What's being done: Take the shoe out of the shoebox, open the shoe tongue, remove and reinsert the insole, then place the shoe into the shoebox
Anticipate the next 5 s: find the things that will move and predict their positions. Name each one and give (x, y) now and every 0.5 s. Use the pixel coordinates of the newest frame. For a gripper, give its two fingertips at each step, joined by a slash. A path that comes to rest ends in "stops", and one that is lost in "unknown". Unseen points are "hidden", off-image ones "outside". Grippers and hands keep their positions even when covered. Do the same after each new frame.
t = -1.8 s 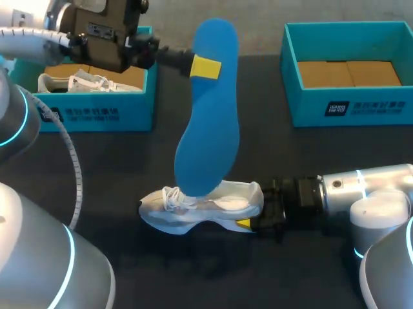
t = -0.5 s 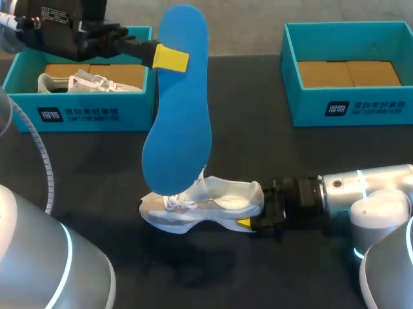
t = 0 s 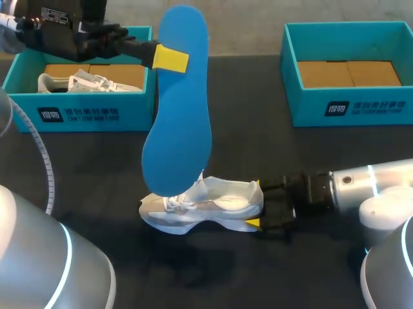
robot's right gripper: (246, 222)/(247, 193) (261, 214)/(261, 185) (267, 205)/(268, 175) (258, 209)/(260, 178) (251, 213)/(253, 181) (245, 212)/(248, 181) (237, 202)/(239, 170) (228, 194)/(230, 163) (224, 202)/(227, 173) (224, 199)/(225, 191) (228, 192)/(228, 191)

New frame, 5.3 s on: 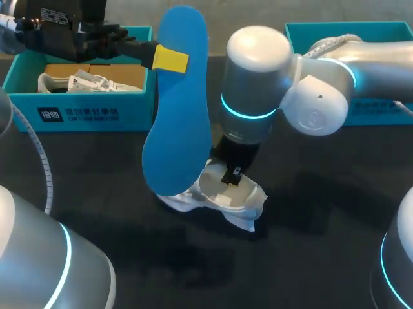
white sneaker: (212, 192) (217, 192) (222, 192) (225, 196) (226, 200) (228, 204) stops
robot's right gripper: (234, 186)/(234, 185) (243, 189)/(244, 188) (243, 200)/(244, 200) (242, 205)/(243, 205) (244, 212)/(245, 212) (243, 215)/(245, 215) (231, 212)/(255, 211) (236, 203)/(271, 201) (240, 186)/(275, 191) (267, 165)/(299, 176) (264, 152)/(290, 166)

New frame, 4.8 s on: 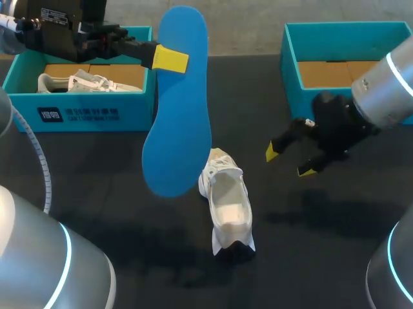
blue and black insole: (179, 106) (179, 106) (179, 106) (179, 106) (179, 106) (177, 98) (173, 85) (169, 72) (172, 71) (179, 79) (188, 82)
robot's left gripper: (187, 63)/(187, 63) (187, 63)/(187, 63) (187, 63)/(187, 63) (187, 63)/(187, 63) (187, 63)/(187, 63) (184, 54)/(183, 55) (180, 48)/(180, 50) (181, 55)/(180, 59) (184, 65)/(183, 68) (183, 83)/(183, 86) (185, 96)/(185, 98)
robot's right gripper: (268, 159)/(297, 172) (262, 152)/(286, 167) (261, 137)/(280, 159) (256, 129)/(268, 156) (250, 122)/(261, 150) (249, 120)/(260, 149) (249, 120)/(260, 149) (249, 120)/(260, 149) (254, 110)/(257, 141) stops

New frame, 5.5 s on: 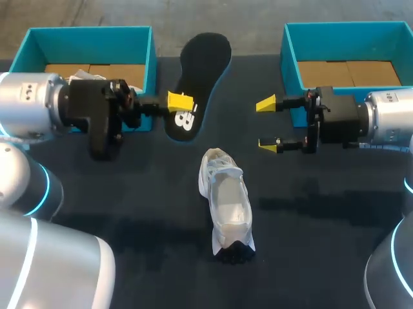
blue and black insole: (197, 86) (195, 97) (192, 115) (195, 124) (197, 130) (199, 133) (203, 135) (206, 137) stops
robot's left gripper: (193, 105)/(193, 106) (191, 117)/(191, 118) (188, 133)/(189, 134) (192, 144)/(192, 145) (195, 150)/(195, 151) (198, 154)/(199, 155) (203, 157)/(203, 157) (207, 158)/(207, 158) (210, 158)/(210, 158) stops
robot's right gripper: (256, 110)/(259, 142) (256, 110)/(258, 141) (256, 110)/(259, 141) (256, 110)/(259, 141) (256, 111)/(258, 142) (237, 111)/(240, 141) (221, 116)/(223, 144) (215, 123)/(216, 138) (212, 125)/(213, 136) (210, 129)/(211, 134) (211, 131)/(211, 134)

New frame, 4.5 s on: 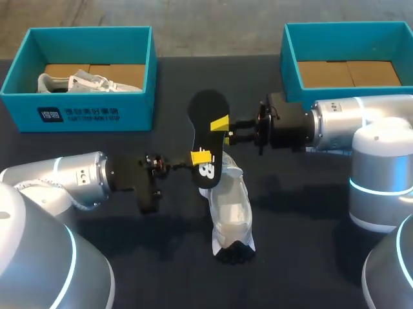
blue and black insole: (208, 136) (208, 135) (208, 134) (211, 135) (215, 140) (217, 141) (217, 142) (217, 142) (217, 142) (216, 145) (216, 147)
robot's left gripper: (210, 157)/(210, 157) (210, 157)/(210, 157) (211, 158)/(211, 159) (209, 153)/(209, 160) (173, 146)/(171, 161) (142, 134)/(133, 152) (135, 103)/(119, 128) (151, 86)/(122, 110) (155, 82)/(122, 103) (178, 81)/(143, 102) (206, 76)/(167, 93)
robot's right gripper: (210, 129)/(211, 134) (211, 131)/(211, 134) (211, 133)/(212, 134) (214, 134)/(214, 135) (220, 140)/(220, 141) (221, 141)/(221, 142) (221, 142)/(221, 142) (221, 142)/(221, 142) (221, 141)/(221, 142) (220, 146)/(220, 147) (220, 146)/(220, 147)

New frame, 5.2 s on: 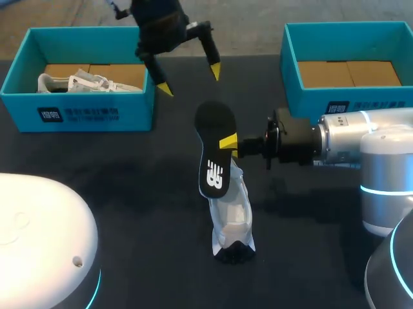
robot's left gripper: (214, 78)/(175, 92) (230, 76)/(187, 84) (238, 88)/(195, 89) (239, 75)/(196, 79) (216, 84)/(174, 94) (198, 82)/(158, 96) (179, 86)/(144, 106) (172, 87)/(148, 111) (165, 93)/(152, 121) (170, 108)/(164, 134) (177, 114)/(175, 143)

